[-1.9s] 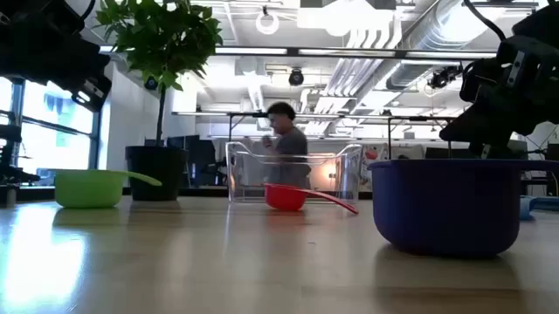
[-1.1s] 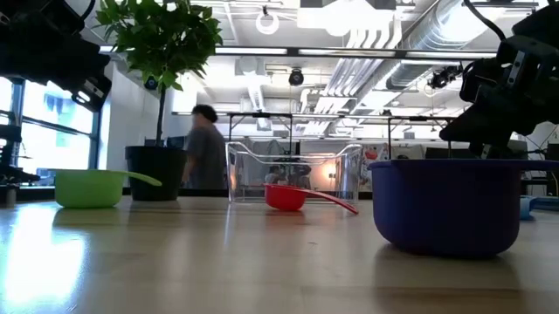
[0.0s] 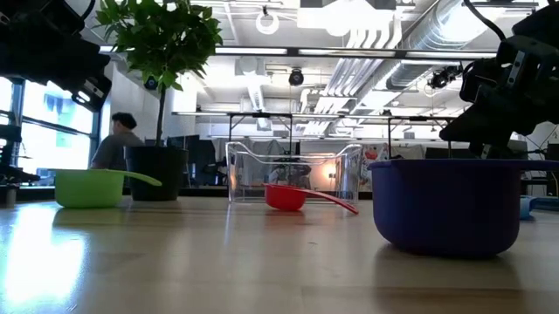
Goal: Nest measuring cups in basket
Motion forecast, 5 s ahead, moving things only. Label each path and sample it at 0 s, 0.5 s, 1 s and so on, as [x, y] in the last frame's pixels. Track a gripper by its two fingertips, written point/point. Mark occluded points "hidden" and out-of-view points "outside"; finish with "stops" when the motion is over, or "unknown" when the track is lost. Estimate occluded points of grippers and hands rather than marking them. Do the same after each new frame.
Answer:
robot's left gripper: [106, 61]/[99, 54] [106, 60]/[99, 54] [107, 61]/[100, 54] [116, 61]/[111, 53] [122, 19]/[117, 9] [123, 16]/[118, 7] [124, 35]/[120, 26] [126, 38]/[122, 29] [129, 40]/[125, 31] [129, 41]/[125, 32] [129, 53]/[125, 45]
robot's right gripper: [440, 137]/[440, 137] [440, 137]/[440, 137] [440, 137]/[440, 137] [440, 137]/[440, 137] [439, 137]/[439, 137] [439, 135]/[439, 135] [419, 64]/[419, 64] outside outside outside outside

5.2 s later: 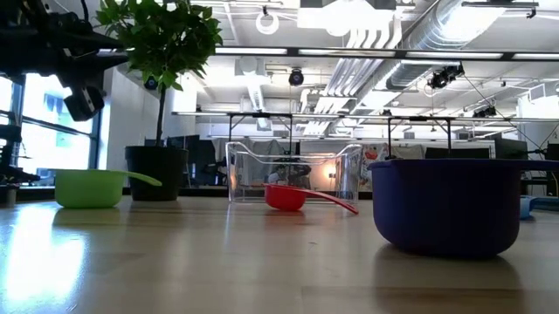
dark purple measuring cup: [449, 205] [449, 205] [449, 205] [449, 205] [449, 205] [449, 205] [449, 205] [446, 205] [432, 204] stops
robot's right gripper: outside [466, 30]/[459, 41] [543, 68]/[524, 78] outside outside outside outside outside [474, 156]/[474, 156] [440, 170]/[440, 170] [441, 174]/[440, 175]

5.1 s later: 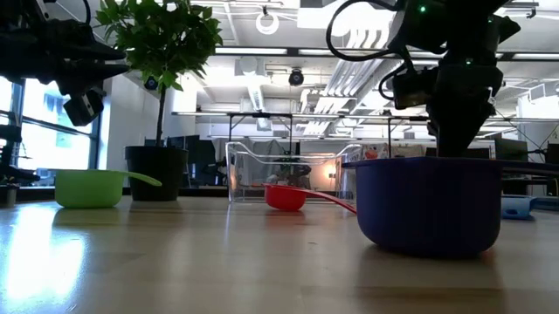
robot's left gripper: [128, 68]/[125, 59] [128, 68]/[125, 59] [125, 28]/[121, 19] [121, 6]/outside [117, 56]/[115, 49] [97, 100]/[96, 95] [89, 116]/[87, 111] [78, 137]/[75, 133] [80, 157]/[76, 156] [83, 170]/[78, 171] [84, 179]/[80, 182]
robot's right gripper: [441, 174]/[440, 175] [427, 146]/[426, 152] [383, 91]/[386, 98] [370, 70]/[374, 76] [377, 75]/[381, 80] stops

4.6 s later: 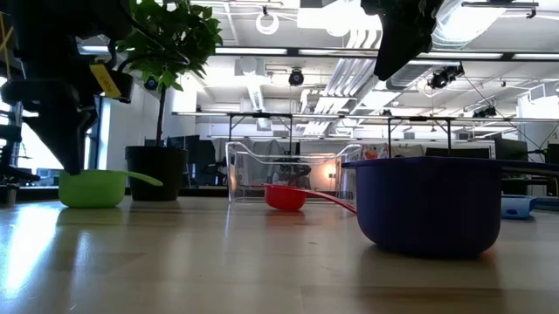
green measuring cup: [96, 188] [96, 188] [90, 182] [141, 118] [182, 57] [190, 32] [191, 15] [194, 3] [204, 7] [215, 12] [217, 14]
robot's left gripper: [84, 172]/[80, 173] [83, 181]/[79, 183] [81, 180]/[81, 180] [128, 108]/[128, 108] [157, 47]/[157, 47] [141, 15]/[140, 15] outside outside outside [181, 13]/[180, 14] [181, 13]/[180, 14]
robot's right gripper: [376, 76]/[381, 81] [376, 76]/[381, 81] [377, 76]/[381, 81] [372, 67]/[377, 75] [355, 39]/[362, 55] outside/[336, 14] outside outside outside outside outside

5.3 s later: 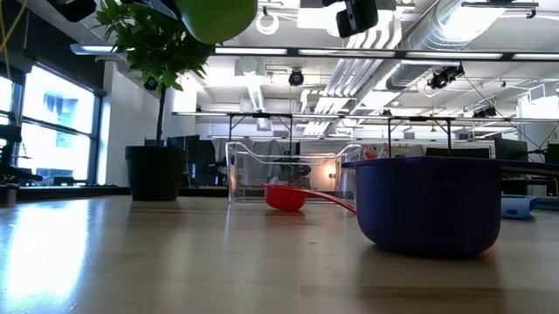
green measuring cup: [218, 15] [228, 20] [233, 25] [238, 30] [252, 41] [295, 54] [343, 21] [367, 9] [404, 19] [417, 10] [419, 8]
robot's left gripper: [186, 17]/[185, 18] [201, 29]/[200, 29] [206, 44]/[205, 44] [217, 42]/[211, 47] [232, 38]/[220, 48] [228, 32]/[220, 39] [218, 18]/[214, 21] [218, 17]/[213, 20] [218, 17]/[213, 19] [236, 5]/[232, 4] [303, 25]/[303, 21]
robot's right gripper: outside outside outside outside [291, 5]/[291, 6] [307, 6]/[307, 6] outside outside outside outside outside

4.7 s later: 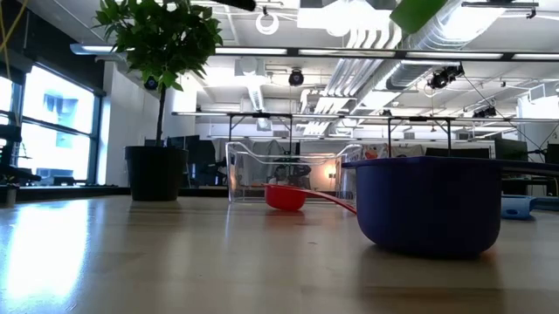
robot's left gripper: [258, 8]/[256, 6] [321, 51]/[323, 46] [348, 58]/[352, 51] [358, 84]/[363, 78] [363, 149]/[369, 145] [359, 169]/[366, 167] [362, 183]/[369, 181] [368, 185]/[374, 182] [387, 182]/[395, 179] [421, 155]/[430, 148] [412, 121]/[420, 112]

